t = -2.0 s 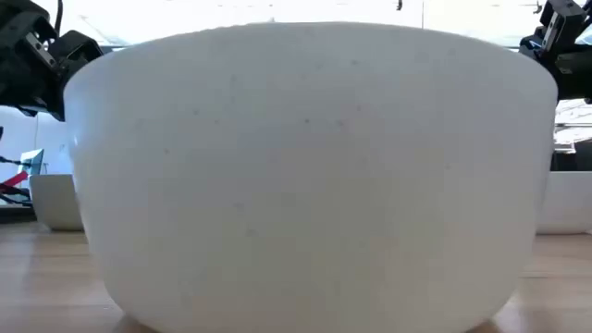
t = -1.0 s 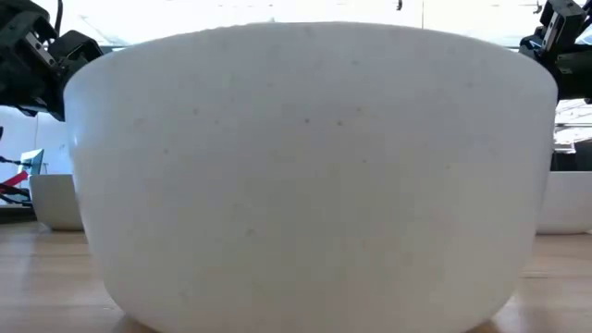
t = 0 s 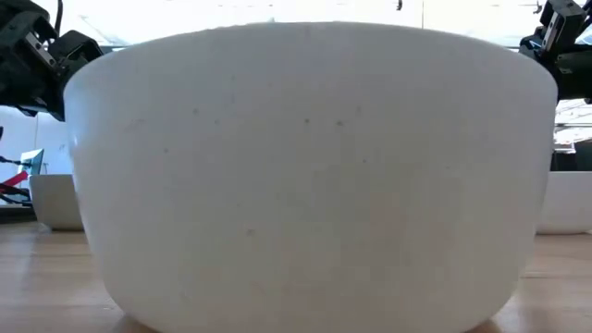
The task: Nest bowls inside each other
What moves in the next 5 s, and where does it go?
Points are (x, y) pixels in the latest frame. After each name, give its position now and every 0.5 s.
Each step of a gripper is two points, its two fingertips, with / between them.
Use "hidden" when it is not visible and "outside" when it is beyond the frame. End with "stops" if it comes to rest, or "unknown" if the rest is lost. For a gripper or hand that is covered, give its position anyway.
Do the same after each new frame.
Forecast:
right gripper: (472, 93)/(481, 96) (462, 76)/(472, 80) (482, 31)/(487, 33) outside outside outside (372, 52)/(399, 52) (361, 106)/(402, 106) (356, 153)/(393, 153) (356, 185)/(388, 185) (362, 168)/(383, 168)

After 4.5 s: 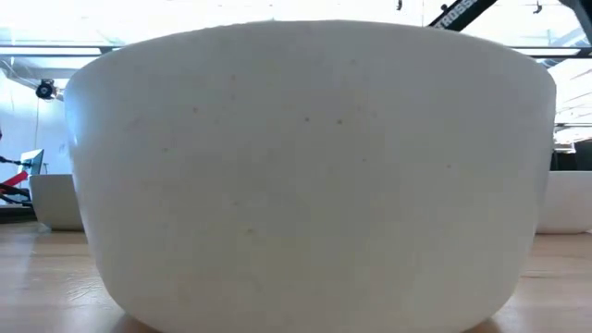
right gripper: (356, 185)/(388, 185) (362, 168)/(383, 168) (367, 151)/(377, 151) (350, 131)/(358, 131) (328, 109)/(336, 109) (305, 88)/(314, 88) (286, 91)/(295, 91) (282, 102)/(291, 102) (282, 113)/(291, 113) (282, 125)/(291, 125) (278, 135)/(291, 135)

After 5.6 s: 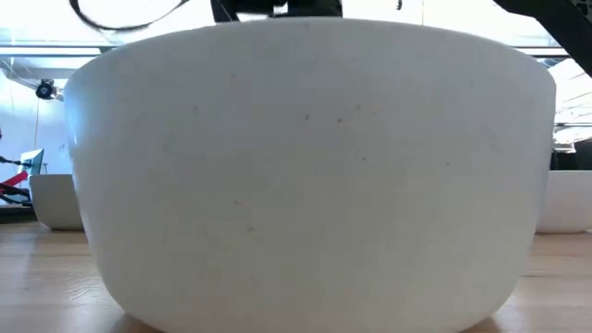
right gripper: (273, 148)/(291, 148) (278, 136)/(296, 136) (283, 125)/(301, 125) (287, 123)/(305, 123) (288, 147)/(305, 147) (290, 138)/(303, 138) (290, 125)/(303, 125) (290, 139)/(303, 139) (288, 138)/(304, 138) (282, 140)/(312, 140) (269, 110)/(319, 110)

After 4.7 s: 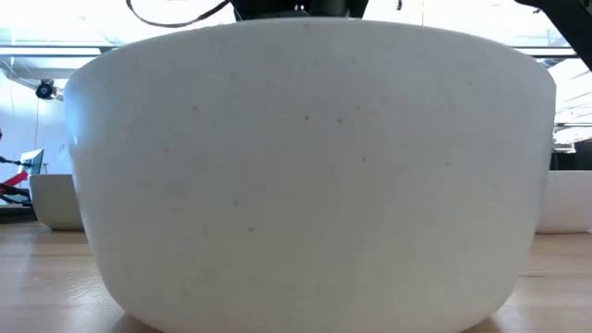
left gripper: outside outside outside outside (190, 60)/(231, 56) (195, 93)/(234, 90) (202, 143)/(238, 141) (207, 175)/(240, 174) (213, 184)/(237, 184) (212, 161)/(234, 161) (209, 132)/(232, 132)
right gripper: (278, 143)/(319, 143) (264, 88)/(319, 88) (291, 14)/(350, 14) (357, 12)/(391, 7) (387, 14)/(400, 15) (389, 22)/(396, 29) (389, 27)/(396, 35) (388, 26)/(395, 33) (396, 18)/(401, 26) stops

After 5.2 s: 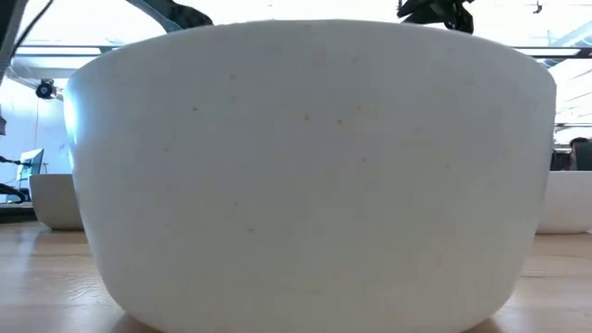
left gripper: (208, 120)/(231, 120) (213, 166)/(236, 166) (222, 187)/(231, 187) (224, 151)/(232, 151) (238, 75)/(245, 76) (259, 30)/(263, 36) (267, 62)/(273, 66) (275, 94)/(283, 96) (282, 122)/(291, 122) (282, 132)/(291, 132) (280, 134)/(293, 134)
right gripper: (398, 15)/(401, 23) (398, 7)/(401, 19) (398, 7)/(401, 19) (397, 7)/(401, 18) (396, 6)/(399, 17) (400, 7)/(404, 18) (423, 5)/(425, 17) (445, 3)/(446, 15) (463, 1)/(462, 14) stops

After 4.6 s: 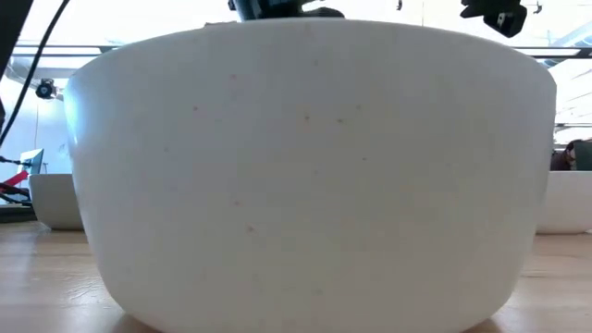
left gripper: (282, 134)/(291, 134) (280, 134)/(294, 134) (275, 132)/(298, 132) (266, 121)/(308, 121) (278, 102)/(324, 102) (272, 108)/(312, 108) (262, 136)/(298, 136) (260, 165)/(293, 165) (260, 186)/(284, 186) (267, 190)/(277, 190) (271, 166)/(279, 166)
right gripper: (462, 2)/(461, 15) (462, 2)/(461, 15) (462, 2)/(461, 15) (461, 2)/(460, 14) (460, 0)/(458, 13) (453, 2)/(453, 15) (437, 5)/(438, 18) (416, 10)/(418, 23) (412, 12)/(413, 25) (407, 5)/(408, 18) (411, 7)/(412, 20)

